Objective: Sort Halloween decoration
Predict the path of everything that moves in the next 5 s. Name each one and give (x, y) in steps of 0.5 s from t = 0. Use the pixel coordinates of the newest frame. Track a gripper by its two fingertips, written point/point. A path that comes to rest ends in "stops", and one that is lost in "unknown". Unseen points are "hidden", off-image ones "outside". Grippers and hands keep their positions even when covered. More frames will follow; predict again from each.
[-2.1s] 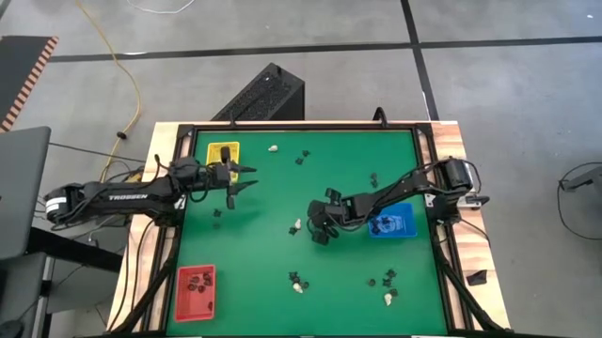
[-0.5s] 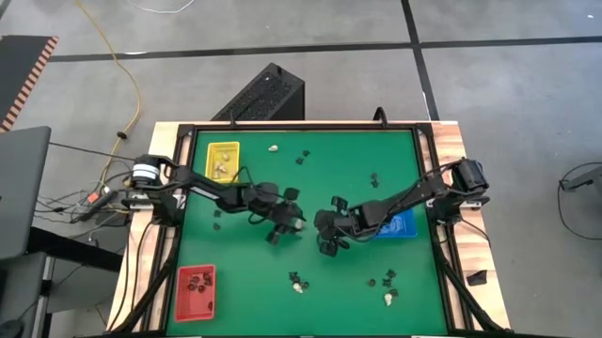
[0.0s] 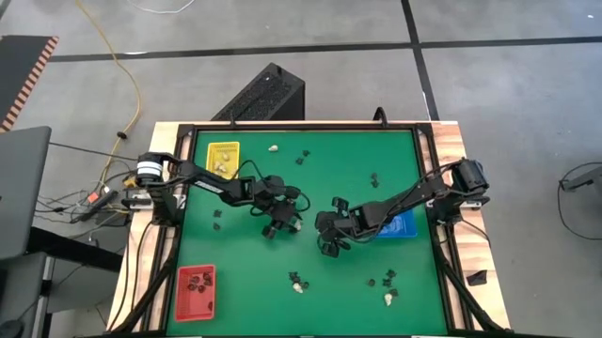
small white skull: (298, 224) (305, 226) (305, 227) (305, 227) (306, 227) (306, 224) (307, 223) (307, 223) (307, 223) (306, 218) (304, 211)
robot's left gripper: (302, 221)/(298, 229) (306, 224)/(301, 231) (308, 221)/(305, 229) (311, 225)/(308, 233) (310, 224)/(307, 232) (309, 225)/(308, 228) (294, 204)/(294, 207) (310, 217)/(308, 227) (314, 219)/(311, 230) (312, 218)/(310, 228) (311, 215)/(311, 219)

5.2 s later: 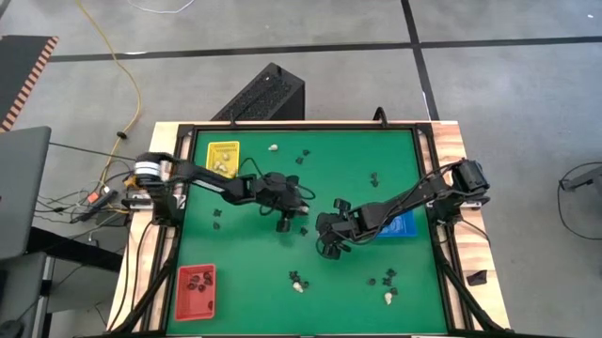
small white skull: (304, 208) hidden hidden hidden (221, 168) stops
black toy spider: (217, 213) (217, 213) hidden hidden hidden hidden hidden hidden hidden (288, 227) (325, 223)
robot's left gripper: (309, 207)/(308, 213) (257, 165)/(259, 170) (224, 155)/(230, 158) (230, 155)/(238, 162) (238, 202)/(241, 211) (216, 206)/(222, 214) (218, 207)/(224, 216) (218, 210)/(222, 218) (228, 210)/(228, 210) (284, 222)/(284, 222) (325, 239)/(325, 239)
robot's right gripper: (322, 232)/(324, 226) (321, 232)/(323, 226) (315, 232)/(317, 226) (315, 232)/(317, 226) (313, 227)/(315, 221) (313, 228)/(315, 222) (313, 228)/(315, 222) (313, 228)/(315, 222) (319, 230)/(321, 225) (332, 229)/(334, 222) (348, 229)/(351, 222)

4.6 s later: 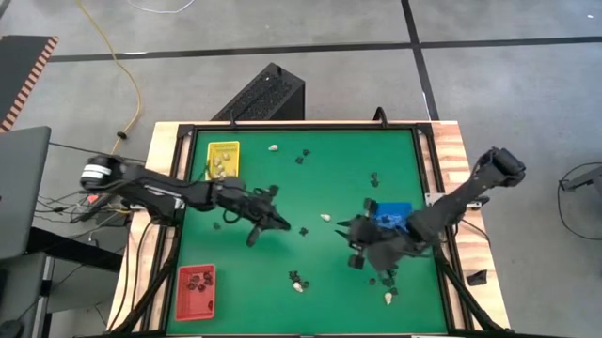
black toy spider: (288, 227) (334, 222) (380, 217) stops
robot's left gripper: (290, 227)/(290, 227) (338, 235)/(338, 235) (384, 215)/(384, 215) (383, 214)/(382, 218) (347, 205)/(346, 210) (289, 197)/(289, 200) (263, 215)/(263, 218) (260, 221)/(259, 224) stops
robot's right gripper: (336, 230)/(338, 223) (350, 228)/(353, 221) (353, 225)/(356, 218) (353, 221)/(357, 214) (355, 223)/(358, 216) (350, 251)/(352, 244) (336, 277)/(339, 272) (365, 283)/(370, 280) (376, 290)/(388, 283) stops

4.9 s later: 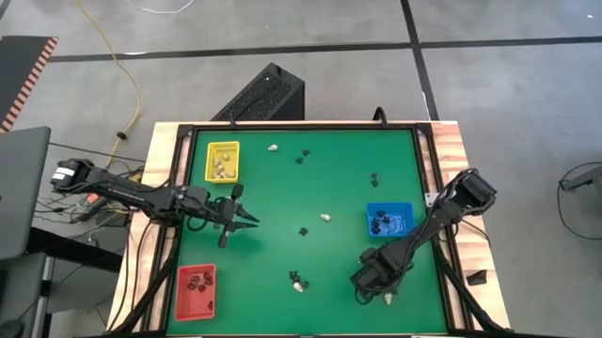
small dark ornament: (373, 176) (373, 176) (373, 176) (373, 176) hidden hidden hidden hidden hidden (273, 222) (234, 251)
robot's left gripper: (259, 223)/(258, 226) (259, 223)/(258, 226) (259, 224)/(258, 227) (258, 227)/(257, 230) (258, 227)/(257, 230) (250, 225)/(249, 228) (251, 218)/(250, 221) (251, 218)/(250, 221) (251, 218)/(250, 221) (243, 213)/(242, 217) (235, 178)/(235, 181)
robot's right gripper: (379, 290)/(390, 283) (384, 286)/(389, 282) (383, 275)/(384, 273) (382, 229)/(383, 227) (384, 223)/(390, 215) (369, 197)/(378, 189) (371, 173)/(381, 170) (368, 178)/(378, 175) (370, 177)/(375, 175) (302, 196)/(306, 192) (230, 260)/(230, 254)

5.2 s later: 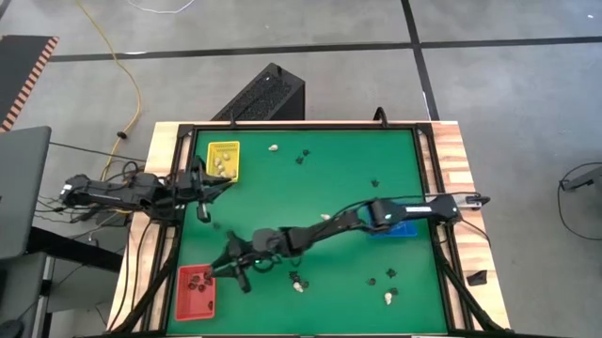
robot's left gripper: (231, 181)/(232, 184) (227, 181)/(228, 184) (228, 182)/(229, 185) (229, 182)/(229, 185) (234, 196)/(234, 199) (217, 226)/(217, 226) (194, 278)/(194, 278) (204, 283)/(204, 283) (212, 279)/(212, 279) stops
robot's right gripper: (210, 274)/(209, 267) (209, 272)/(208, 266) (209, 276)/(209, 269) (211, 277)/(210, 269) (209, 284)/(208, 277) (209, 290)/(207, 283) (212, 296)/(210, 288) (212, 298)/(210, 290) (212, 297)/(210, 290) (211, 296)/(209, 288) (211, 301)/(209, 292)

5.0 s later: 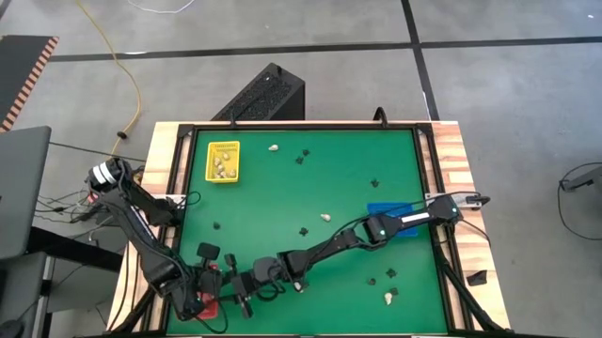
small white skull: (325, 217) (325, 217) (325, 217) (325, 217) hidden hidden hidden hidden (325, 217) (324, 217) (287, 191)
robot's left gripper: (215, 280)/(215, 280) (210, 260)/(210, 260) (213, 254)/(213, 254) (214, 252)/(214, 252) (234, 253)/(234, 253) (242, 250)/(242, 250) (259, 211)/(259, 212) (269, 185)/(269, 192) (262, 172)/(263, 181) (259, 172)/(260, 181) (242, 161)/(244, 170)
robot's right gripper: (211, 301)/(209, 292) (208, 294)/(207, 285) (208, 285)/(207, 277) (209, 285)/(206, 271) (236, 287)/(232, 273) (309, 237)/(308, 222) (339, 215)/(340, 201) (320, 224)/(324, 212) (322, 224)/(328, 213) (324, 220)/(327, 215) (287, 193)/(289, 187)

